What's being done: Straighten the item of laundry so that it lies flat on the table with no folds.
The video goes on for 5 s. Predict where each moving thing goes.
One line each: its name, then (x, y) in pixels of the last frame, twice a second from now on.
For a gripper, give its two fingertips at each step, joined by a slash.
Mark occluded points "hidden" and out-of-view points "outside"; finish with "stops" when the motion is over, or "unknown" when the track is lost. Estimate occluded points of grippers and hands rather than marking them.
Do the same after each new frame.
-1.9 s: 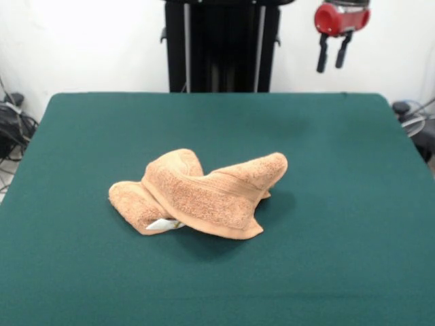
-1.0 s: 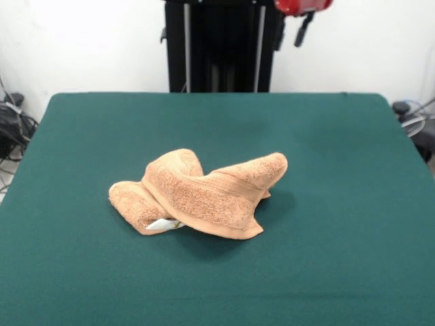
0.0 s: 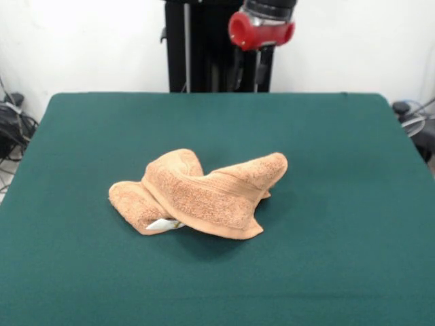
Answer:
peach towel: (197, 194) (197, 194) (197, 194) (197, 194) (197, 194) (197, 194) (197, 194) (197, 195) (196, 196) (191, 196) (188, 194)
red robot gripper with black fingers: (235, 88)/(259, 84) (213, 115)/(240, 109) (194, 147)/(224, 142) (205, 179)/(233, 169) (228, 207)/(249, 191) (233, 221)/(249, 202) (232, 225)/(246, 204) (224, 228)/(235, 206) (207, 232)/(215, 208) (189, 235)/(198, 210) (178, 243)/(187, 217)

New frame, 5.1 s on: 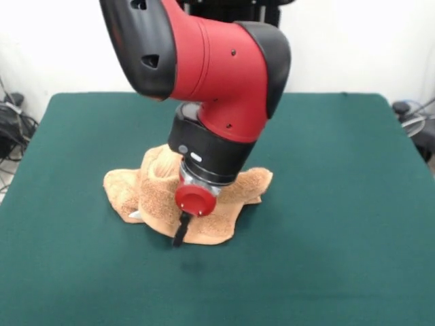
red robot gripper with black fingers: (176, 245)/(186, 219) (205, 305)/(210, 269) (257, 325)/(260, 292) (198, 275)/(214, 247) (167, 228)/(190, 204) (168, 202)/(192, 180) (181, 190)/(200, 168) (209, 181)/(219, 161) (231, 171)/(236, 154) (245, 176)/(247, 160) (268, 200)/(268, 182)

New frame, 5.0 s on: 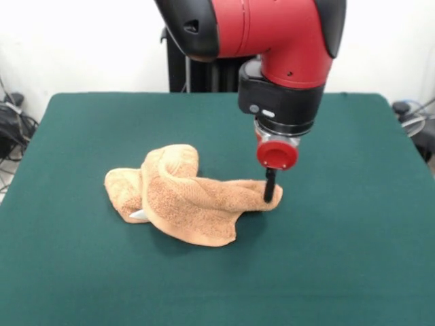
peach towel: (190, 196) (190, 197) (189, 197) (188, 197) (186, 197) (183, 200) (182, 199) (190, 196) (213, 206) (223, 217) (128, 141)
red robot gripper with black fingers: (268, 200)/(268, 182) (277, 206)/(275, 187) (272, 209)/(271, 190) (261, 211)/(260, 192) (253, 210)/(253, 194) (244, 202)/(245, 194) (240, 197)/(241, 190) (245, 185)/(246, 179) (258, 192)/(258, 185) (253, 185)/(254, 178) (186, 35)/(191, 31)

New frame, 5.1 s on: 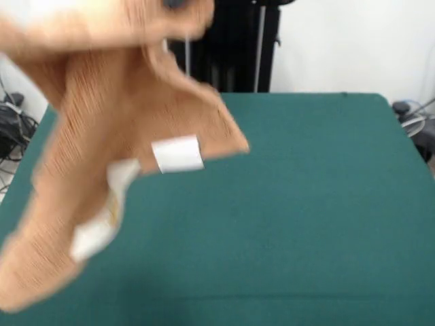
peach towel: (109, 126) (71, 58) (10, 3) hidden (49, 17) (111, 35) (140, 42) (158, 46) (185, 54) (205, 67) (217, 73)

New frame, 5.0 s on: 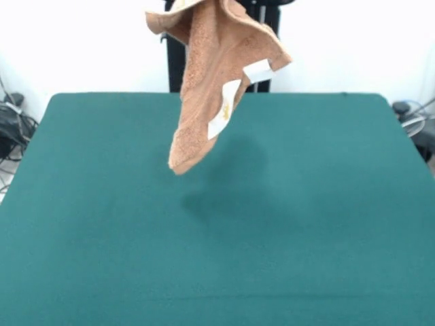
peach towel: (217, 73) (224, 76) (231, 77) (226, 96) (205, 167) stops
red robot gripper with black fingers: outside outside outside outside outside outside outside (184, 15)/(216, 20) (175, 73)/(205, 79) (249, 115)/(269, 111) (319, 125)/(332, 117)

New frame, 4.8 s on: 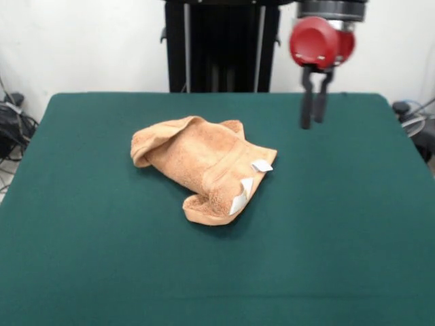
red robot gripper with black fingers: (305, 127)/(319, 121) (339, 122)/(351, 112) (322, 95)/(332, 81) (331, 65)/(336, 54) (381, 73)/(373, 64) (351, 73)/(346, 66) (293, 73)/(299, 68) (255, 79)/(268, 73) (222, 95)/(235, 89) (195, 116)/(206, 108) (197, 135)/(204, 125)

